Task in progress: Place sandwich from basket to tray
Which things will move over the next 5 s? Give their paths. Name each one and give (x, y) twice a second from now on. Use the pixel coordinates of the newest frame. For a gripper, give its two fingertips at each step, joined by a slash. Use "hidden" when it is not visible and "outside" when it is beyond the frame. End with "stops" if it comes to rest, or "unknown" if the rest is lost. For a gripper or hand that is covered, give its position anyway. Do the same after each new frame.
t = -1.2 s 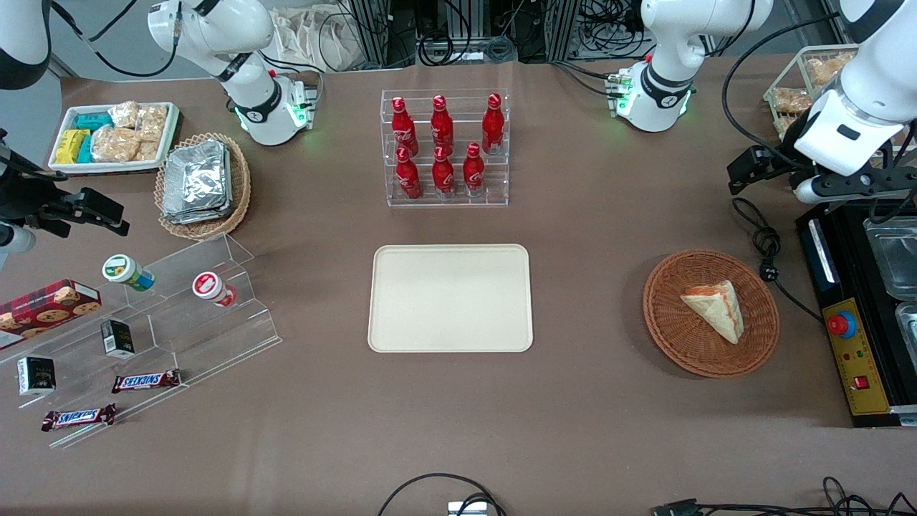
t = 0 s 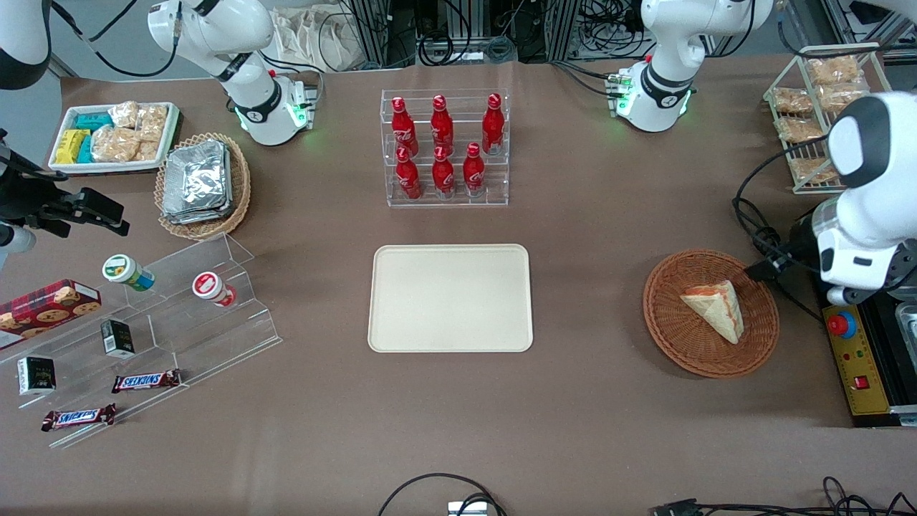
triangular sandwich: (715, 310) (715, 310) (715, 310) (715, 310) (714, 296) (710, 281) (582, 276) (500, 299) hidden hidden hidden
right gripper: (811, 275)/(831, 291) (778, 286)/(797, 301) (745, 296)/(763, 310) (714, 307)/(731, 320) (711, 284)/(733, 303) (706, 258)/(735, 284) (568, 267)/(599, 269) (488, 301)/(512, 302) (493, 307)/(517, 308) (499, 313)/(522, 314) (531, 308)/(554, 312)

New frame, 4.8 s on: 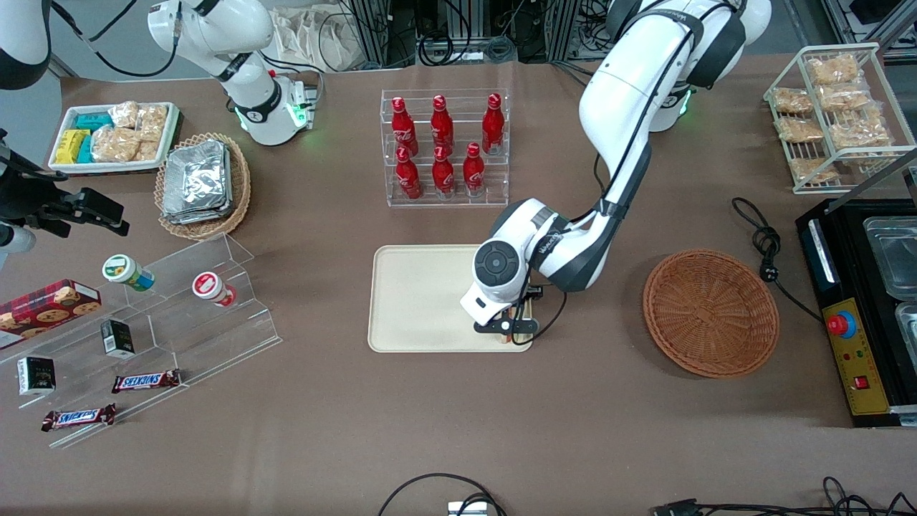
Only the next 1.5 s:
right gripper: (503, 317)/(526, 318) (585, 292)/(608, 300) (667, 266)/(690, 281) (747, 242)/(769, 264)

